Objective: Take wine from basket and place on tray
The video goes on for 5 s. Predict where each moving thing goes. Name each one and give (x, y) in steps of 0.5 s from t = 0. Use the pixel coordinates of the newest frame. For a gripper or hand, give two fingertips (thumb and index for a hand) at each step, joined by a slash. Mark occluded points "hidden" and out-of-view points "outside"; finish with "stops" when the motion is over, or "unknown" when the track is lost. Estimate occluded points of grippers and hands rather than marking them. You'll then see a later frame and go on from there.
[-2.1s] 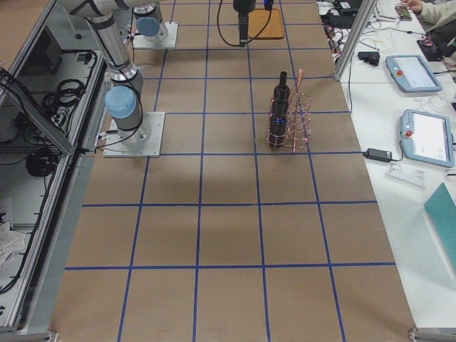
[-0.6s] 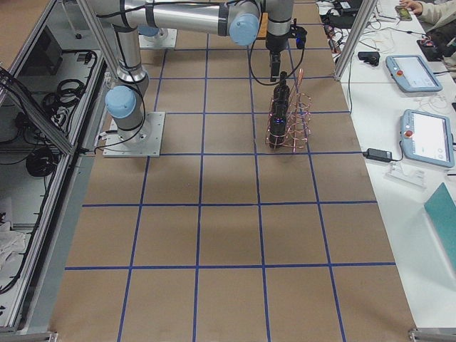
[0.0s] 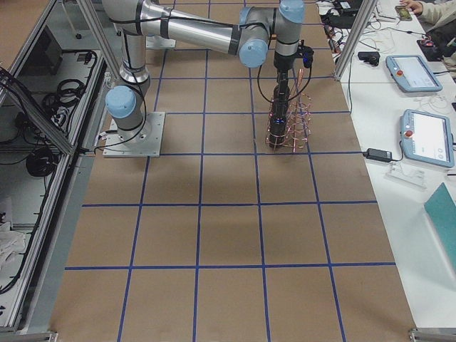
dark wine bottle: (280, 113) (280, 113) (280, 113) (280, 111) (281, 102) (282, 94) (275, 79) (253, 54) (244, 46) (242, 49) (241, 51)
robot's right gripper: (280, 82)/(280, 96) (280, 86)/(281, 99) (280, 89)/(281, 100) (281, 92)/(281, 100) (281, 93)/(281, 98) (288, 83)/(289, 88) (280, 55)/(280, 60) (254, 25)/(253, 30) (241, 21)/(240, 25) (243, 27)/(242, 31) (242, 32)/(241, 36)

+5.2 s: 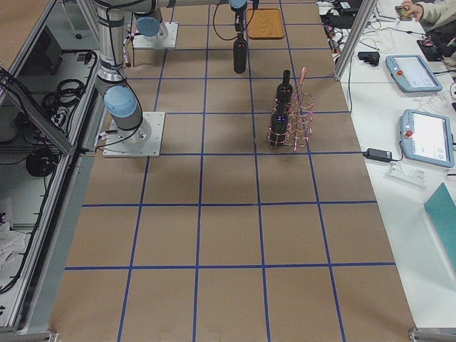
robot's left gripper: outside outside outside outside outside outside outside outside (242, 4)/(246, 13) (241, 15)/(244, 25) (241, 24)/(244, 34)
robot's right gripper: (241, 33)/(240, 37) (247, 22)/(246, 33) (256, 28)/(256, 40) (261, 39)/(262, 52) (258, 39)/(260, 52) (256, 40)/(258, 54) stops

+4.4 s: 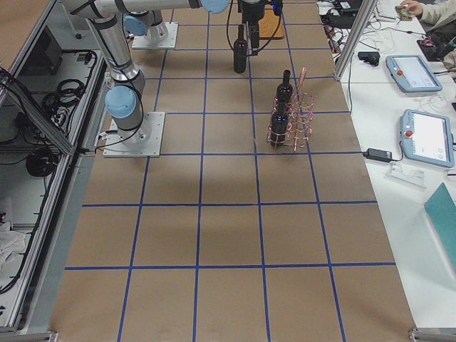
dark wine bottle: (240, 53) (240, 53) (242, 50) (244, 45) (252, 30) (261, 13) (266, 3) (266, 6) (265, 9) stops
robot's left gripper: (241, 13)/(245, 23) (241, 22)/(244, 33) (242, 28)/(243, 35) (245, 25)/(246, 28) outside/(258, 0) outside outside outside outside outside outside

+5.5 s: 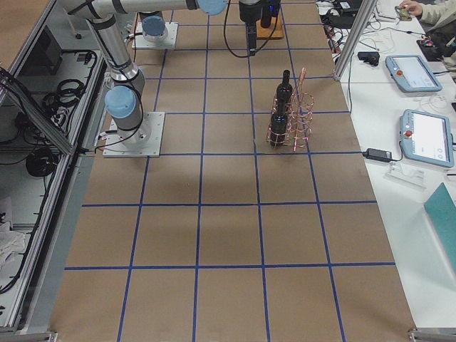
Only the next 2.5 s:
human hand: (406, 7)/(400, 5) (406, 7)/(399, 5) (406, 8)/(399, 6) (412, 12)/(406, 11) (420, 17)/(415, 19) (424, 20)/(420, 23)

